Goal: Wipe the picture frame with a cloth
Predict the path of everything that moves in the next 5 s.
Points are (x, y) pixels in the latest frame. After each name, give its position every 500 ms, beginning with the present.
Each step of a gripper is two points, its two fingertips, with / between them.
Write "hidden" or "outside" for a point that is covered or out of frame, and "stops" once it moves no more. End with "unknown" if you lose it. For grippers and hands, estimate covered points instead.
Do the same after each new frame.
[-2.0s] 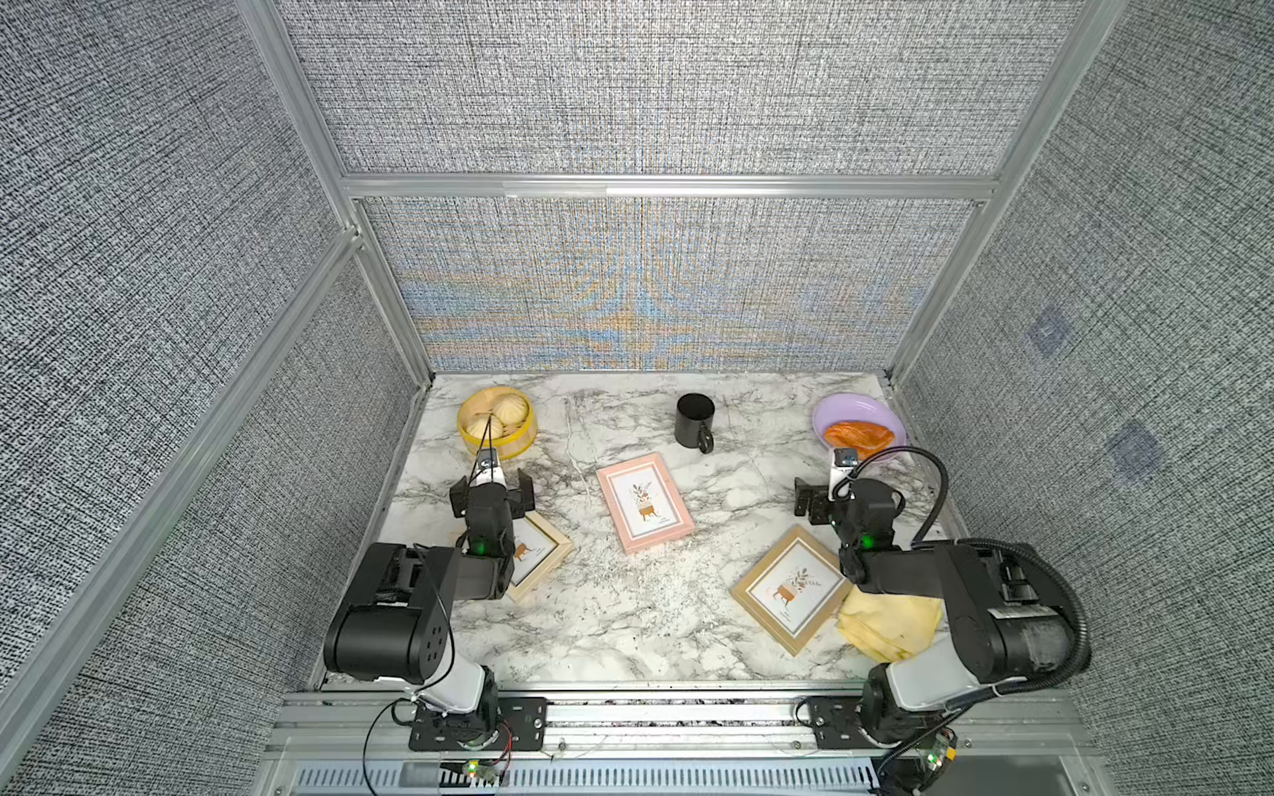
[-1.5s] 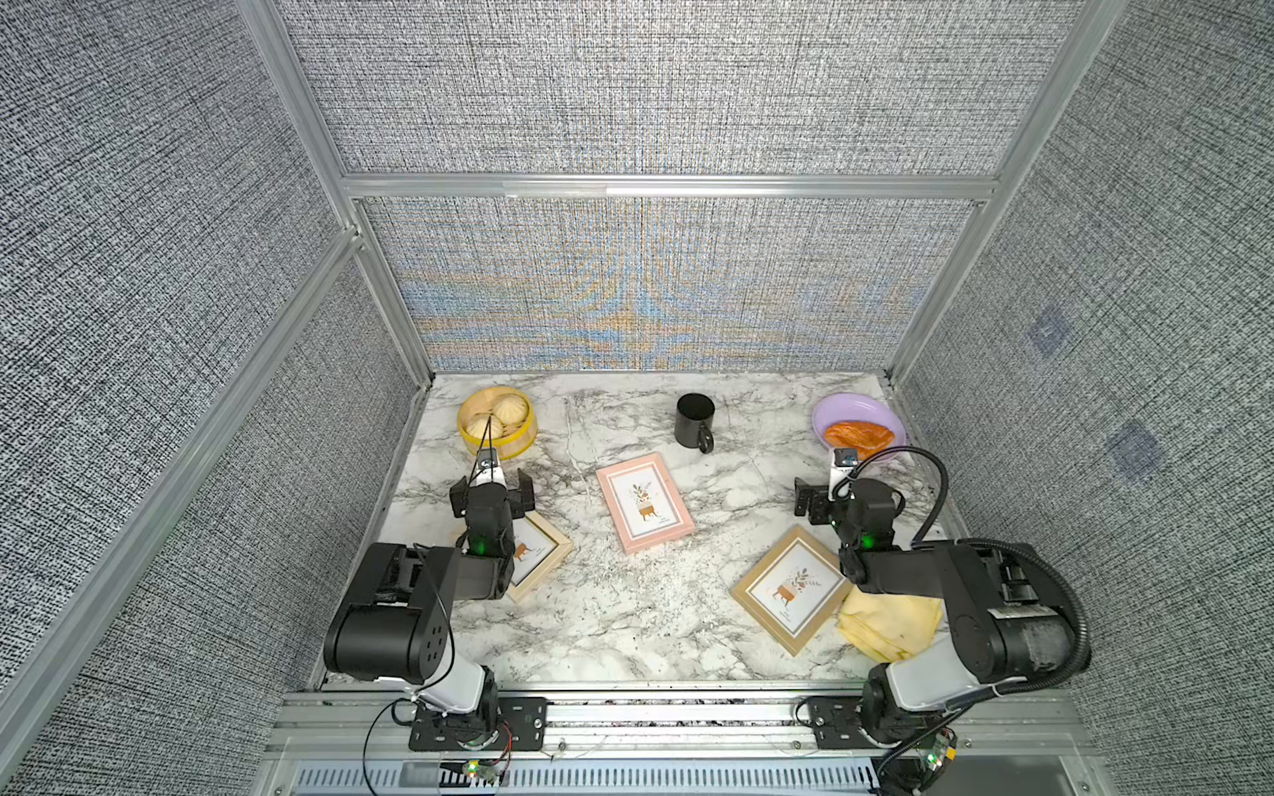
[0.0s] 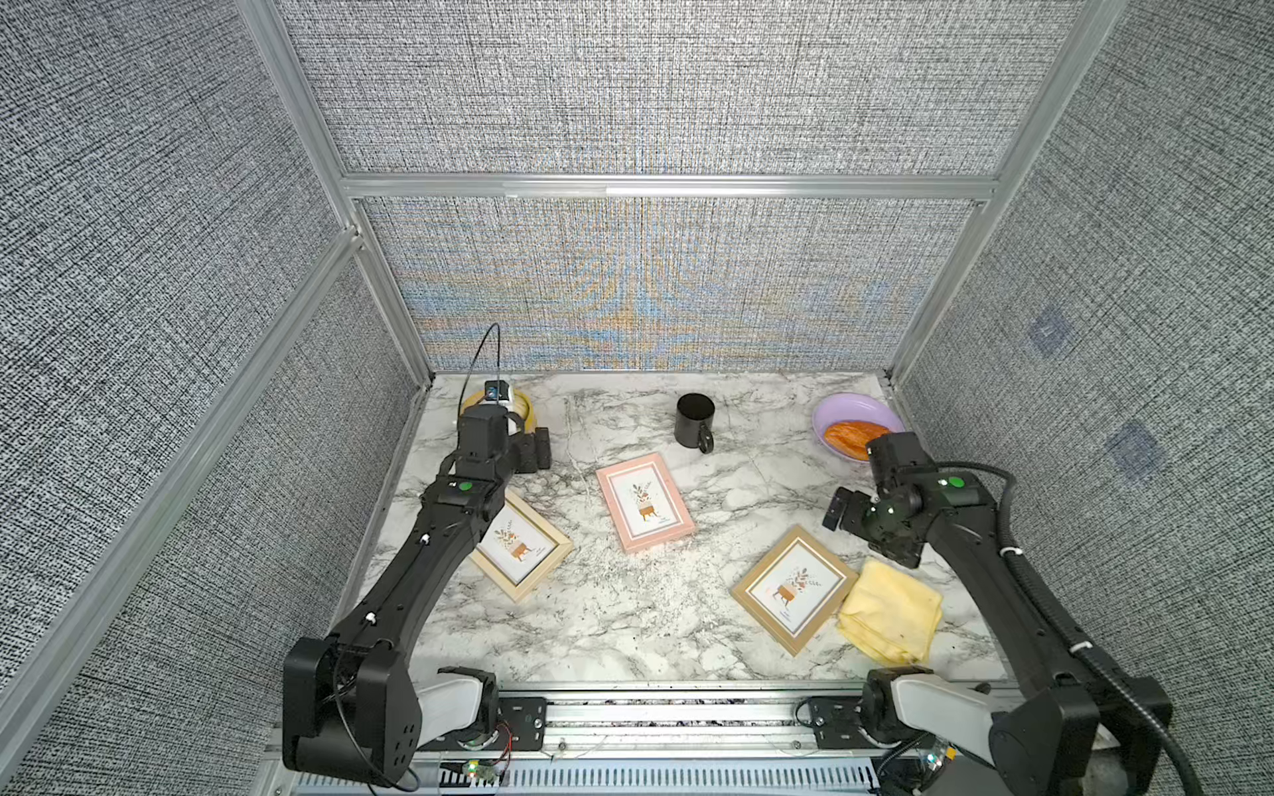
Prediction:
yellow cloth: (890, 611) (890, 611) (890, 614) (888, 619) (883, 622) (882, 566) (874, 540) (872, 546) (864, 548) (821, 551) (791, 545)
tan wooden picture frame: (794, 589) (794, 589) (794, 589) (794, 589) (794, 589) (794, 589) (794, 589) (794, 589) (787, 590) (752, 594) (729, 595)
robot's left gripper: (492, 432)/(542, 430) (532, 455)/(578, 453) (563, 464)/(608, 466) (584, 462)/(628, 466) (611, 463)/(655, 471) (688, 489)/(724, 508) (746, 539)/(773, 563) (749, 558)/(768, 577) (748, 570)/(757, 578) (704, 584)/(711, 589) (673, 594)/(683, 598)
robot's right gripper: (832, 519)/(885, 544) (869, 575)/(904, 612) (865, 572)/(892, 606) (863, 587)/(890, 622) (874, 613)/(875, 615) (890, 544)/(891, 545) (877, 533)/(878, 534) (876, 539)/(877, 540) (872, 539)/(872, 541) (821, 542)/(823, 543) (783, 529)/(784, 530)

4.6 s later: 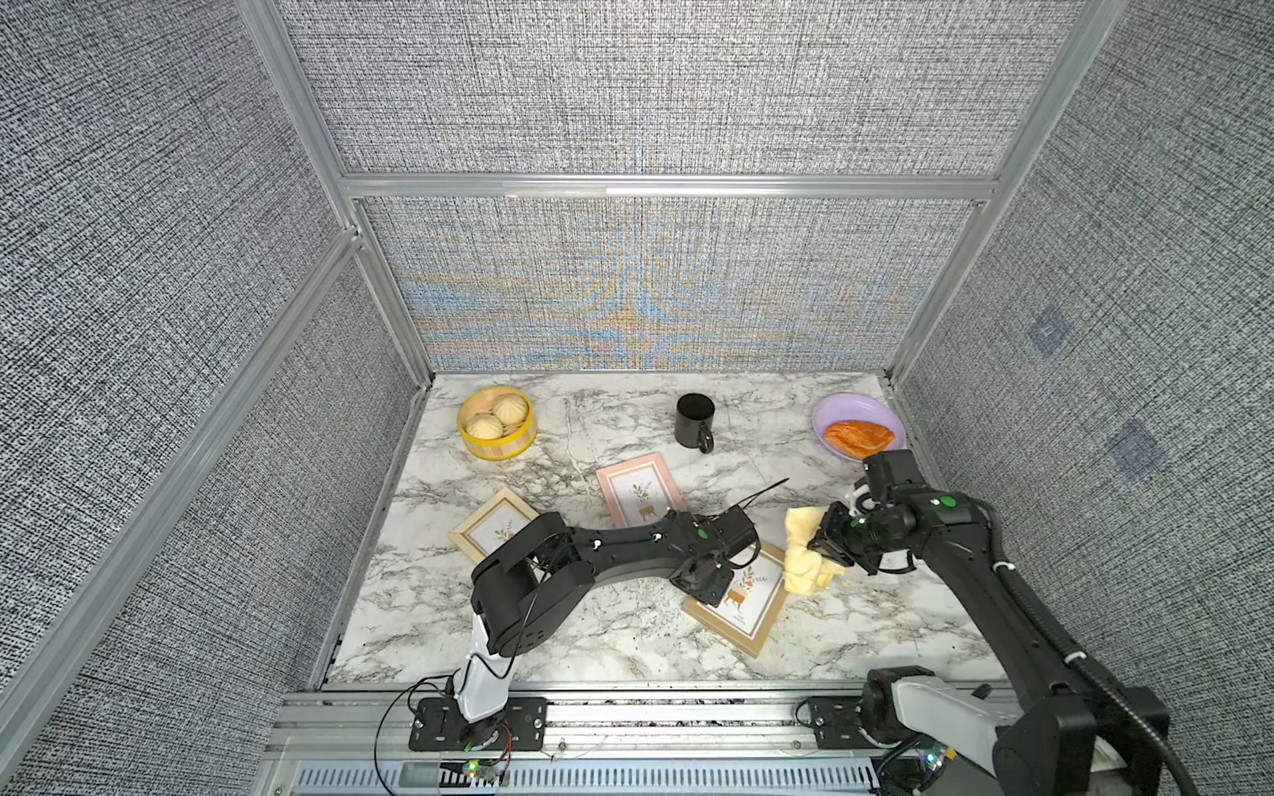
yellow cloth: (812, 551) (786, 544) (762, 538) (742, 537) (728, 539) (728, 546) (752, 551) (741, 542) (739, 540) (742, 543) (748, 545)
tan wooden picture frame: (745, 595) (725, 595) (713, 595) (713, 594) (712, 594) (712, 594) (721, 591) stops
robot's left gripper: (697, 585)/(706, 590) (671, 598)/(681, 601) (657, 581)/(695, 587) (656, 579)/(690, 580) (668, 576)/(693, 576) (676, 575)/(685, 575) (681, 570)/(682, 570) (661, 579)/(684, 580) (674, 578)/(700, 581) (681, 575)/(708, 579) (690, 576)/(705, 578)
robot's right gripper: (810, 543)/(811, 544) (776, 526)/(777, 527) (759, 526)/(760, 527) (740, 526)/(742, 527) (710, 526)/(711, 527) (709, 534)/(710, 535) (740, 539)/(742, 539) (731, 530)/(732, 530) stops

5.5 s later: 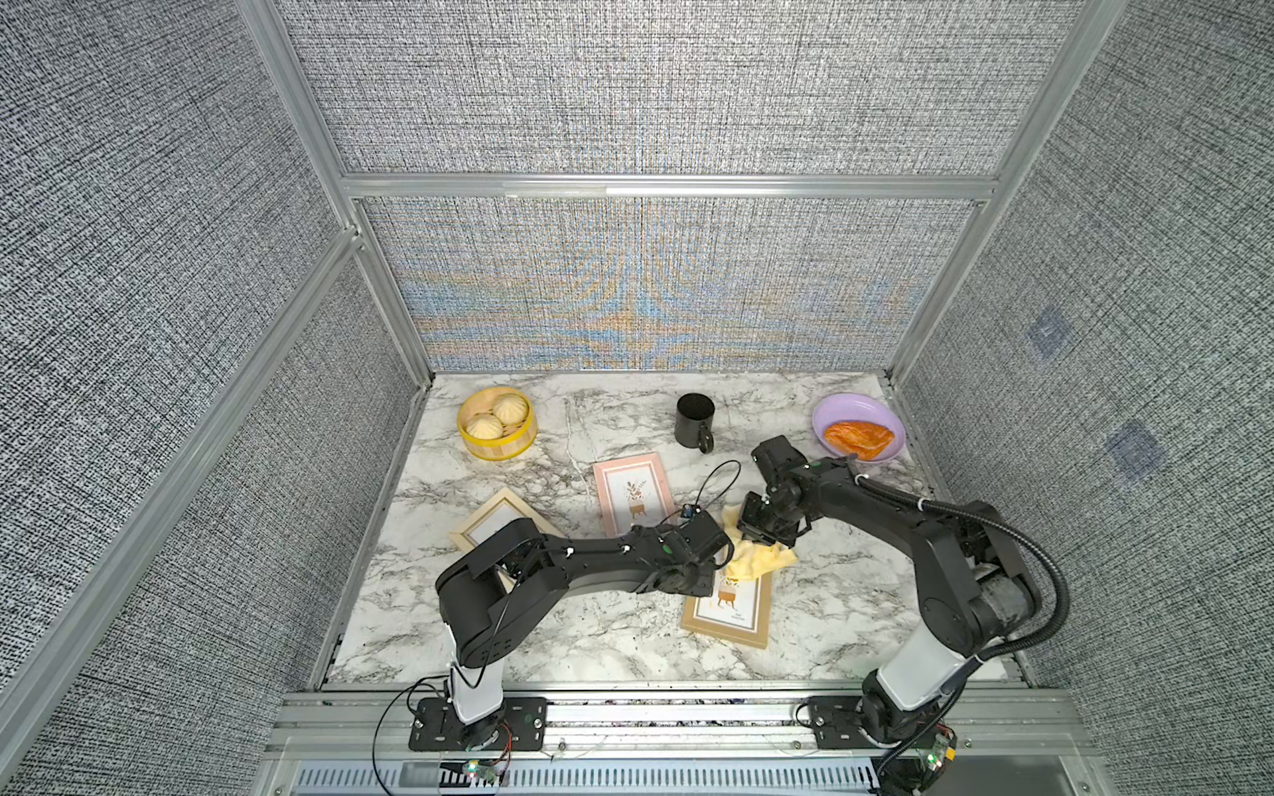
yellow cloth: (754, 547) (746, 539) (753, 540) (744, 543) (742, 552) (754, 591) (751, 608) (752, 579) (757, 577) (763, 582) (774, 611)
robot's right gripper: (744, 533)/(745, 533) (726, 527)/(728, 528) (744, 531)/(746, 531) (719, 530)/(720, 530) (736, 530)/(737, 531) (743, 585)/(745, 585) (742, 603)/(743, 603) (736, 544)/(738, 545) (736, 607)/(737, 607) (746, 529)/(748, 530) (766, 617)/(767, 617)

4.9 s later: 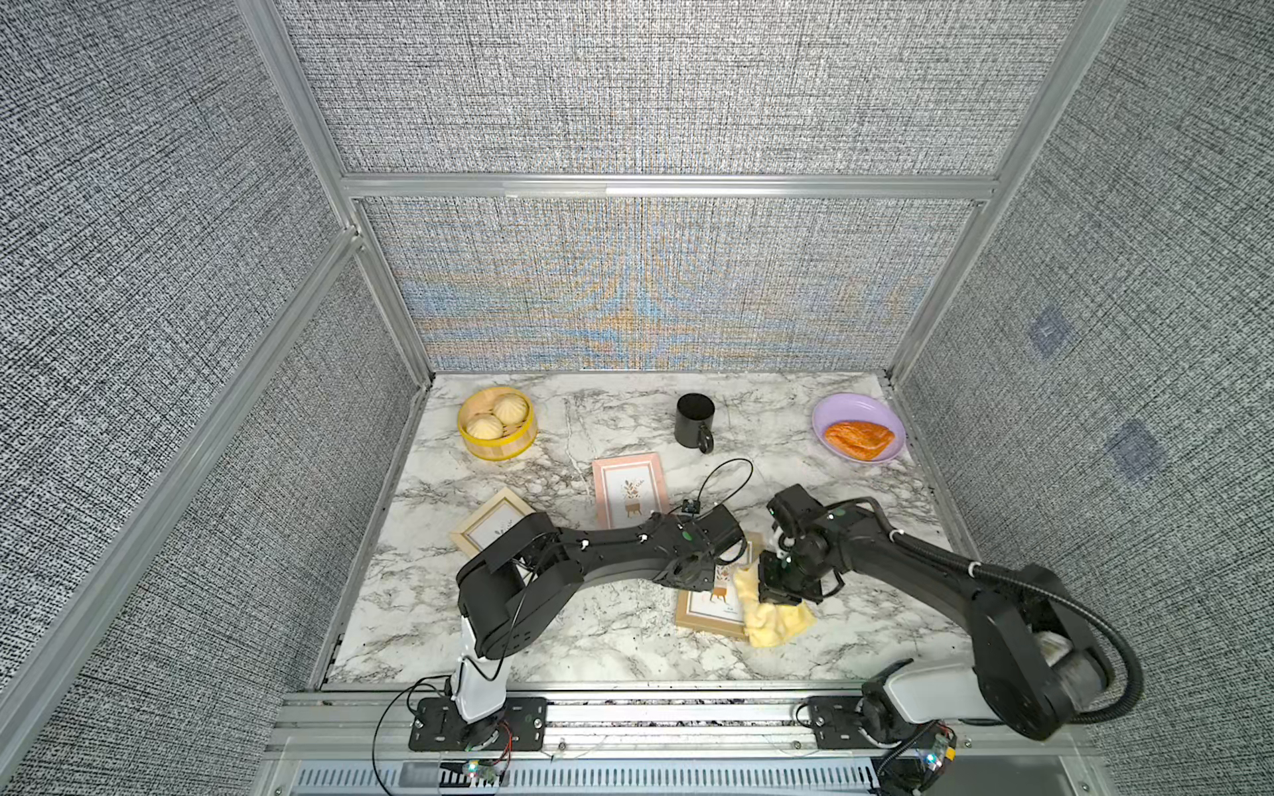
yellow cloth: (772, 607) (782, 629) (768, 633) (771, 631) (765, 630) (753, 629) (754, 628) (774, 627) (766, 615) (753, 609) (739, 615)
robot's right gripper: (761, 598)/(762, 598) (770, 619)/(772, 620) (754, 622)/(756, 622) (756, 616)/(757, 616) (726, 620)/(727, 620) (750, 620)/(752, 620) (715, 624)/(716, 624) (763, 616)/(764, 616) (733, 616)/(734, 616) (738, 598)/(739, 599) (717, 605)/(718, 605)

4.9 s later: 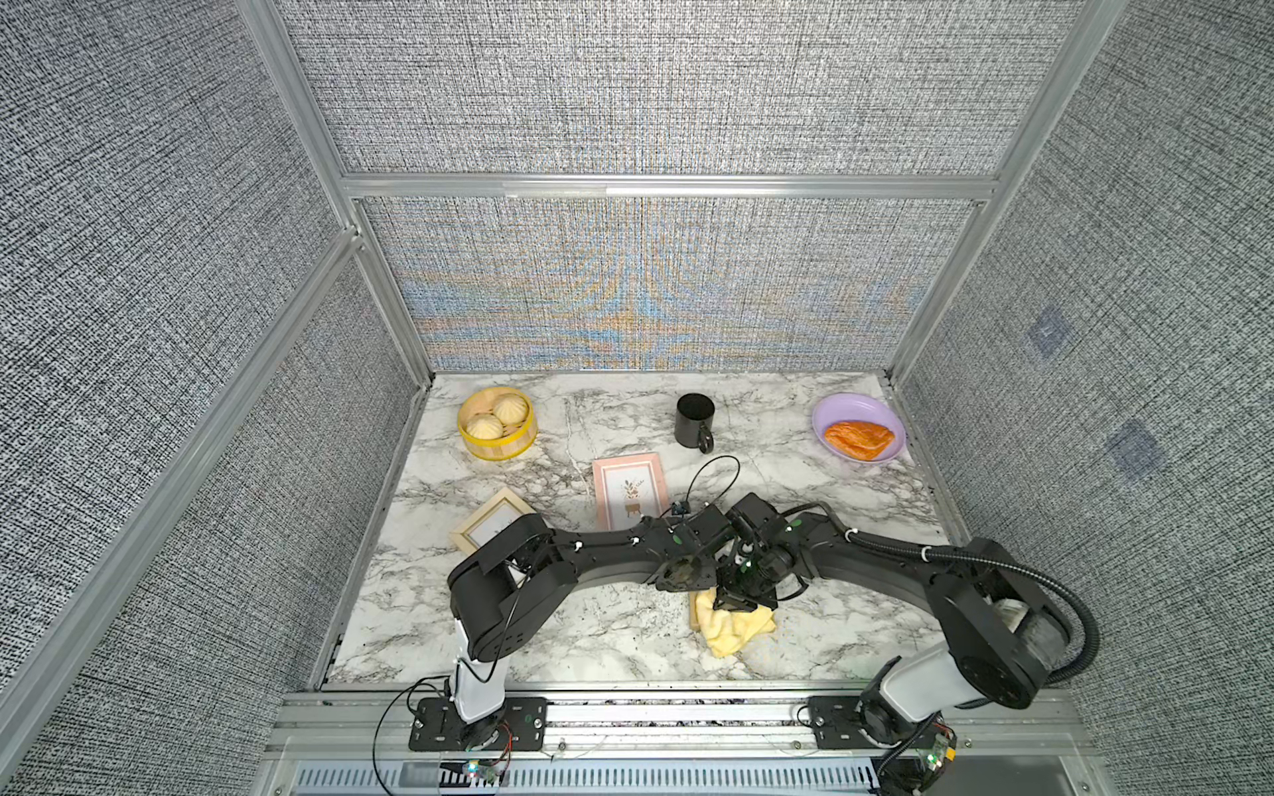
yellow cloth: (733, 617) (762, 605) (757, 606) (753, 604) (759, 591) (756, 585) (752, 564) (754, 559) (756, 569) (760, 581) (765, 593)
robot's right gripper: (712, 610)/(714, 610) (749, 595)/(750, 595) (722, 606)/(724, 606) (733, 596)/(734, 596) (733, 582)/(735, 582) (730, 576)/(731, 577) (734, 533)/(735, 534) (705, 541)/(706, 541) (748, 548)/(749, 548) (730, 570)/(732, 571) (742, 590)/(743, 590)

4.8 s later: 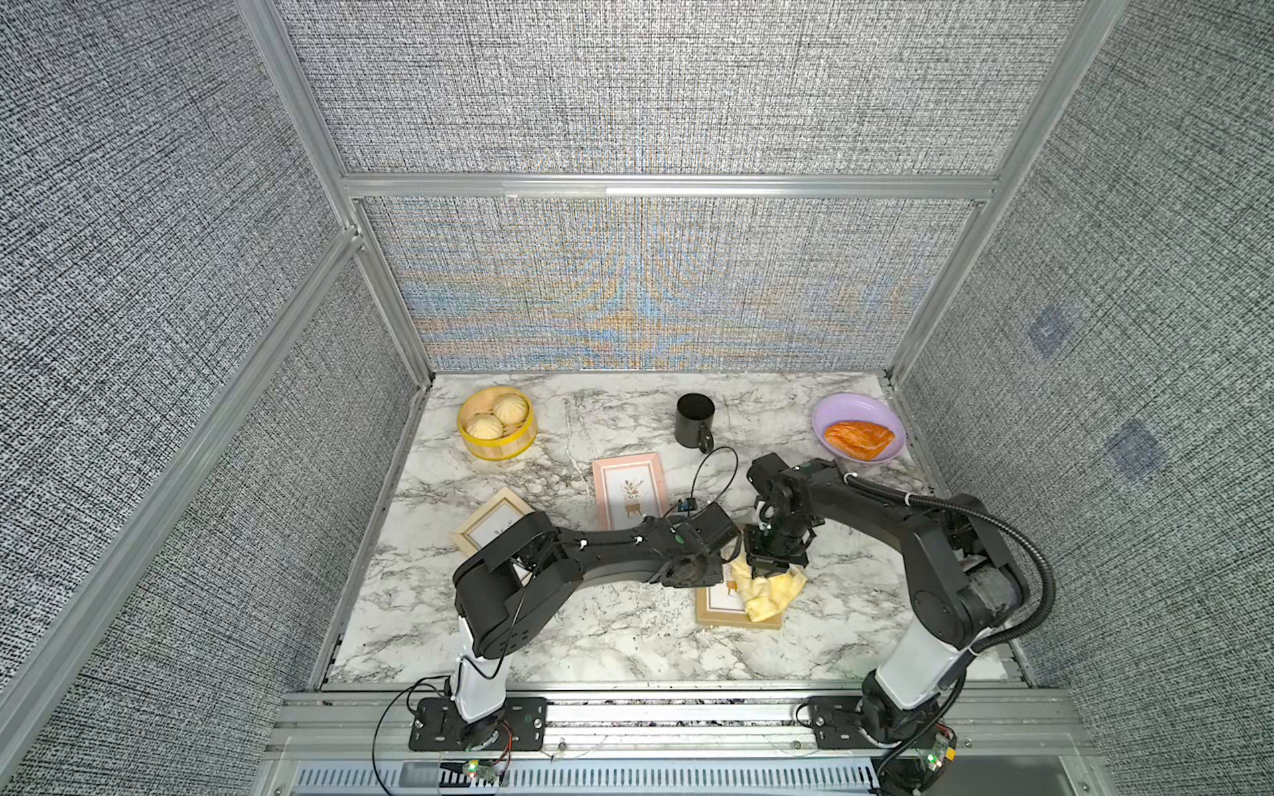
yellow cloth: (766, 587) (764, 601) (764, 613) (767, 611) (769, 606) (774, 593) (769, 580) (756, 569) (739, 559) stops
robot's left gripper: (695, 574)/(706, 573) (693, 577)/(704, 576) (694, 577)/(705, 575) (693, 581)/(704, 580) (696, 579)/(707, 578) (688, 581)/(709, 580) (675, 558)/(716, 553) (674, 542)/(725, 534) (689, 535)/(736, 523) (710, 536)/(748, 522) (706, 518)/(742, 500)
robot's right gripper: (755, 575)/(756, 575) (732, 609)/(733, 609) (752, 606)/(754, 606) (736, 616)/(738, 616) (757, 598)/(758, 598) (760, 575)/(761, 576) (773, 574)/(774, 574) (738, 553)/(740, 553) (725, 545)/(726, 546) stops

